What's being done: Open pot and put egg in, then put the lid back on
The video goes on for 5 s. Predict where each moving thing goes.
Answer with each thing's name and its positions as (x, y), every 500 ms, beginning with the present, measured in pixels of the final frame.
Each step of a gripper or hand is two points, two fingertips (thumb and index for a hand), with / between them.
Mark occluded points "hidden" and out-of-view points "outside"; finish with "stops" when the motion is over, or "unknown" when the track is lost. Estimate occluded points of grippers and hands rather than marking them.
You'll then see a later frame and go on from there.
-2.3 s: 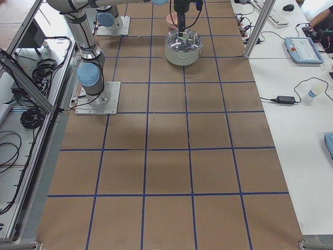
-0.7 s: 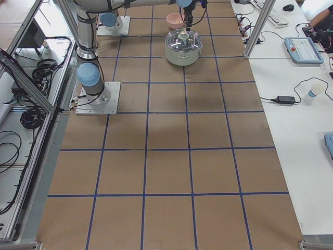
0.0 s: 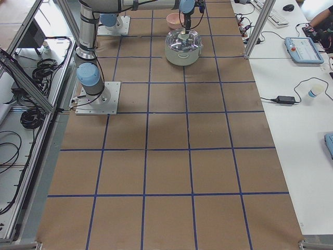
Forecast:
glass pot lid: (183, 40) (183, 40) (183, 40) (183, 40) (186, 34) (187, 30) (183, 33) (179, 37) stops
right gripper: (187, 34)/(187, 30) (186, 35)/(186, 31) (185, 36)/(185, 33) (185, 37)/(185, 35) (187, 32)/(187, 29) (189, 27)/(189, 24) (185, 30)/(185, 28) (181, 34)/(181, 31) stops
left gripper: outside outside outside outside outside (169, 15)/(181, 15) (170, 17)/(181, 18) (170, 19)/(181, 20) (171, 21)/(180, 21) stops

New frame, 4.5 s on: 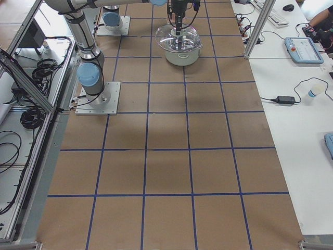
left gripper: (171, 22)/(180, 22) (172, 22)/(179, 22) (172, 22)/(178, 22) (172, 22)/(178, 22) (173, 22)/(177, 22) (173, 22)/(177, 22) (174, 19)/(179, 19) (175, 17)/(180, 17) (179, 17)/(184, 17) (183, 18)/(189, 18) (184, 24)/(189, 24)

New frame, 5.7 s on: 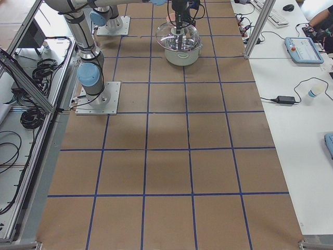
glass pot lid: (177, 36) (177, 36) (177, 36) (177, 36) (179, 35) (182, 33) (185, 31) (185, 33) (185, 36) (184, 38) (184, 39)
brown egg: (187, 34) (188, 39) (189, 43) (191, 46) stops
right gripper: (178, 33)/(178, 31) (178, 33)/(178, 31) (178, 33)/(178, 31) (178, 33)/(178, 31) (180, 32)/(180, 30) (183, 31)/(183, 28) (187, 29)/(187, 26) (187, 31)/(187, 28) (186, 33)/(186, 30) (185, 35)/(185, 33) (185, 37)/(185, 34)
left gripper: (185, 33)/(190, 33) (185, 38)/(190, 38) (184, 30)/(192, 30) (183, 19)/(193, 20) outside outside outside outside outside outside outside
human hand: outside outside outside outside outside outside (299, 4)/(297, 1) (295, 6)/(292, 3) (291, 8)/(286, 5) (289, 9)/(283, 6) (289, 9)/(284, 7)

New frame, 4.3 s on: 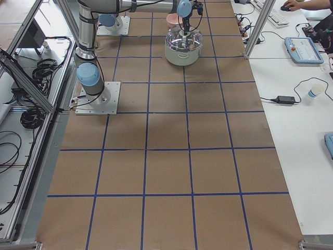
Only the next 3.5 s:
human hand: (289, 9)/(283, 6) (289, 9)/(283, 7) (289, 9)/(284, 7) (289, 9)/(284, 7) (291, 7)/(285, 5) (294, 5)/(287, 2) (287, 10)/(280, 6) (280, 14)/(273, 11)

